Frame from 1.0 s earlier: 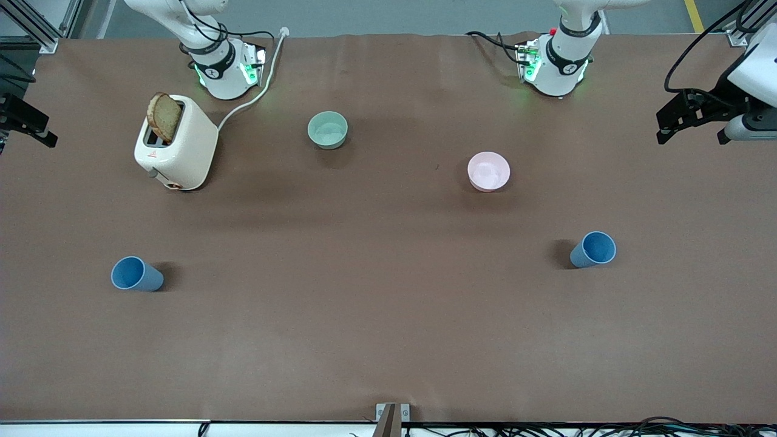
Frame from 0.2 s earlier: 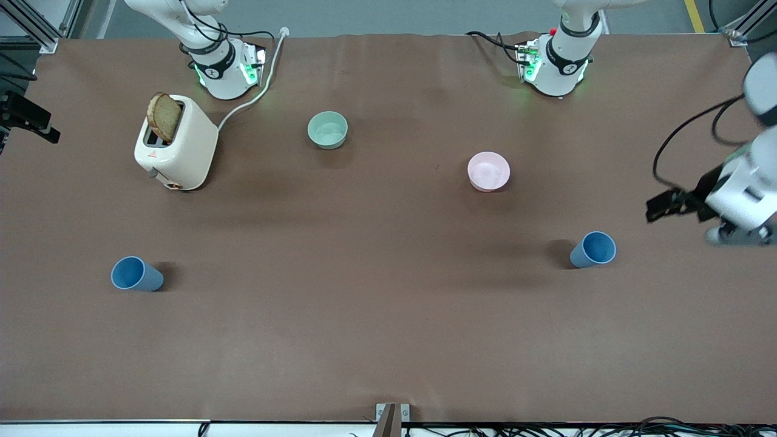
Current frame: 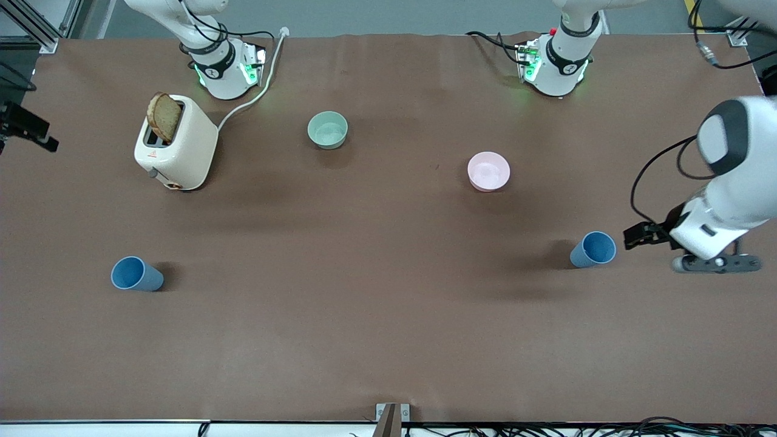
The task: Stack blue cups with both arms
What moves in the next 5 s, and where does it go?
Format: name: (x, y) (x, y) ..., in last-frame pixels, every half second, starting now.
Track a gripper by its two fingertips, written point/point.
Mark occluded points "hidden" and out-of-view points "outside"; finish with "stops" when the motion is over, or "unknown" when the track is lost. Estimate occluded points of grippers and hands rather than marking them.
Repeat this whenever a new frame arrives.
blue cup: (136, 274) (136, 274) (136, 274) (136, 274) (137, 274) (140, 271) (157, 245) (182, 220) (289, 207) (352, 209) (385, 206)
blue cup: (594, 250) (594, 250) (592, 250) (563, 242) (488, 222) (420, 205) (406, 215) (395, 225) stops
robot's left gripper: (629, 245)/(670, 245) (608, 245)/(642, 247) (605, 249)/(613, 249) (579, 238)/(581, 238) (501, 202)/(502, 202) (427, 200)/(429, 199) (402, 215)/(404, 214) (417, 248)/(438, 237) (545, 264)/(588, 250) (634, 204)/(688, 199) (673, 145)/(726, 145)
robot's right gripper: (4, 147)/(55, 148) (28, 226)/(71, 226) (67, 265)/(104, 263) (94, 274)/(122, 271) (115, 274)/(123, 274) (115, 273)/(117, 273) (104, 244)/(106, 244) (156, 218)/(158, 219) (273, 198)/(275, 199) (335, 202)/(337, 202) (367, 201)/(369, 202)

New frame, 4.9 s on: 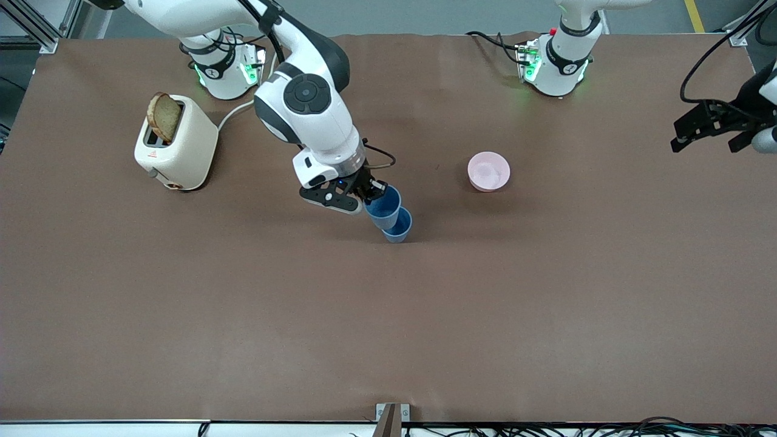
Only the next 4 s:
blue cup: (384, 206) (393, 202) (399, 200) (397, 210) (395, 222) stops
robot's left gripper: (675, 148)/(728, 148) (652, 134)/(705, 137) (651, 134)/(704, 137) (654, 135)/(707, 137) (659, 137)/(712, 138) (658, 138)/(711, 139) (660, 139)/(713, 141) stops
robot's right gripper: (367, 200)/(368, 201) (377, 198)/(379, 198) (383, 195)/(385, 195) (380, 201)/(381, 201) (374, 202)/(385, 204) (305, 221)/(343, 230) (165, 213)/(209, 224) (45, 165)/(95, 171) (3, 147)/(58, 149)

